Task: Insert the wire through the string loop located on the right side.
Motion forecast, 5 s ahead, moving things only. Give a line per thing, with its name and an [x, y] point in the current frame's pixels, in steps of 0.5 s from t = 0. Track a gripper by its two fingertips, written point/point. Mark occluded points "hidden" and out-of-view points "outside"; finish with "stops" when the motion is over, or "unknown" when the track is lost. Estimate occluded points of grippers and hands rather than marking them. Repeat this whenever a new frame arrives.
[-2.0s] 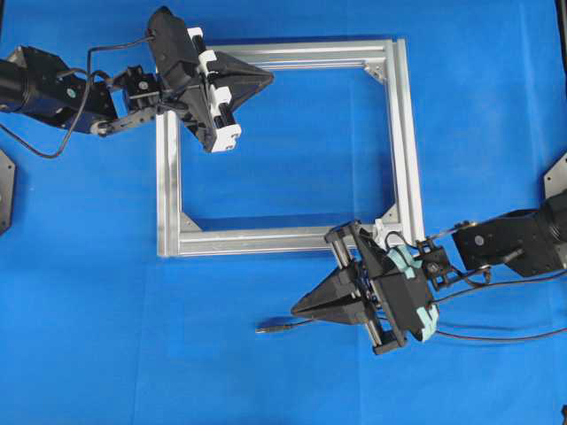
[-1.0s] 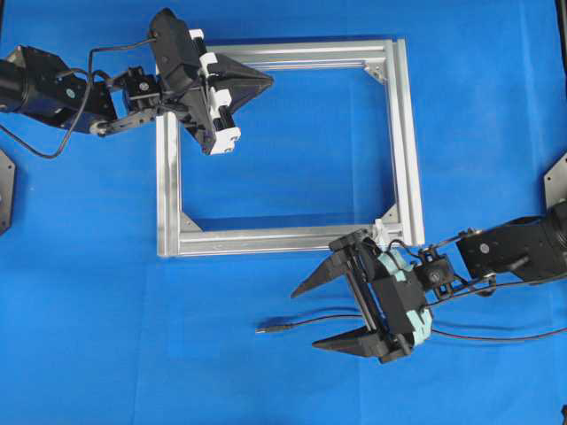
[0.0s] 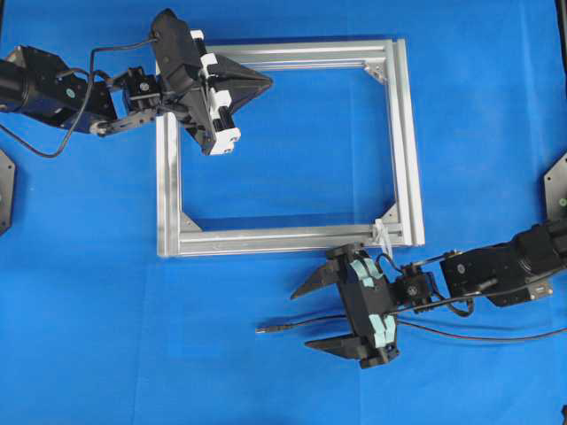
black wire with plug: [408, 325] [408, 323] [408, 320] [408, 319] [408, 319] [408, 319] [408, 319] [432, 307] [469, 281] [483, 262] [482, 248]
robot's right gripper: [296, 349]/[285, 301] [290, 326]/[290, 325] [292, 327]/[291, 325] [295, 329]/[295, 328] [295, 329]/[295, 327] [295, 329]/[295, 327] [295, 329]/[294, 328] [339, 317]/[338, 316] [421, 288]/[421, 286] [446, 278]/[446, 277] [436, 240]/[436, 238]

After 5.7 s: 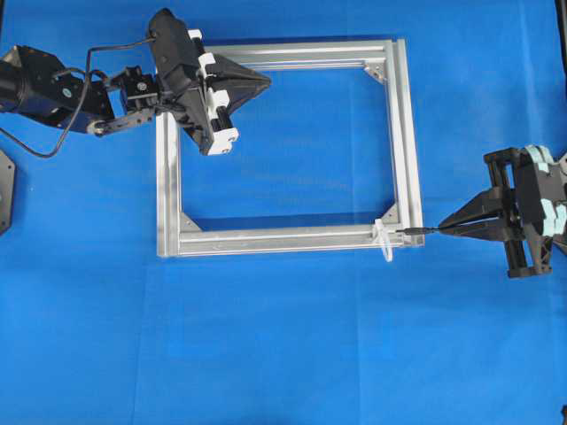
black wire with plug: [481, 228] [481, 228] [481, 228] [479, 228] [470, 230] [455, 236] stops
robot's left gripper: [262, 83]/[263, 86] [262, 82]/[263, 86] [262, 82]/[263, 86] [262, 83]/[263, 86] [262, 82]/[263, 86] [262, 82]/[263, 86] [269, 133]/[270, 137] [265, 234]/[265, 238] [279, 241]/[279, 245] [347, 231]/[347, 235] [362, 236]/[362, 240]
robot's right gripper: [434, 232]/[434, 231] [434, 232]/[434, 230] [434, 232]/[434, 230] [434, 232]/[434, 231] [411, 233]/[411, 232] [380, 237]/[379, 235] stops

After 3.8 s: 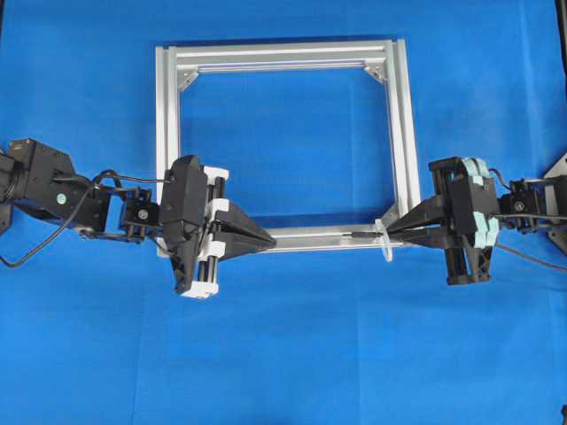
black wire with plug: [455, 236] [455, 236] [455, 236] [455, 236] [455, 236] [455, 237] [455, 237] [455, 238] [452, 240] [446, 242] [433, 244]
robot's left gripper: [266, 241]/[265, 246] [325, 234]/[325, 239] [364, 235]/[364, 240] [361, 232]/[361, 249] [359, 213]/[359, 271] [354, 218]/[354, 273] [354, 218]/[354, 273] [357, 238]/[357, 249] [358, 238]/[358, 247] [357, 241]/[357, 250] [316, 241]/[316, 249]
robot's right gripper: [379, 237]/[379, 236] [379, 237]/[379, 236] [379, 237]/[379, 235] [379, 237]/[379, 235] [379, 237]/[379, 236] [379, 237]/[379, 235] [379, 237]/[379, 236] [379, 237]/[379, 236] [383, 240]/[383, 237] [388, 264]/[385, 207] [389, 264]/[386, 206]

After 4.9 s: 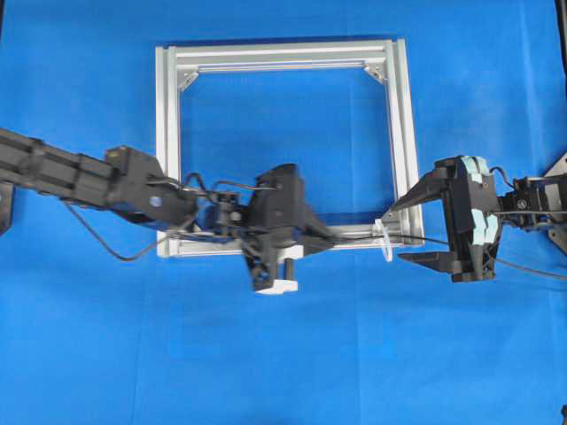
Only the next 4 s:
black wire with plug: [441, 243] [402, 246] [363, 249] [346, 247] [344, 243] [359, 239] stops
robot's left gripper: [329, 240]/[329, 249] [248, 245]/[247, 255] [168, 235]/[166, 244] [130, 241]/[128, 250] [124, 241]/[122, 250] [115, 216]/[102, 269] [121, 210]/[108, 265] [121, 203]/[108, 260] [121, 203]/[108, 259]
robot's right gripper: [389, 264]/[385, 206] [389, 264]/[386, 206] [390, 264]/[386, 206] [390, 264]/[387, 207] [391, 264]/[387, 207] [392, 264]/[388, 207] [401, 265]/[395, 205] [410, 264]/[402, 201] [410, 264]/[402, 201]

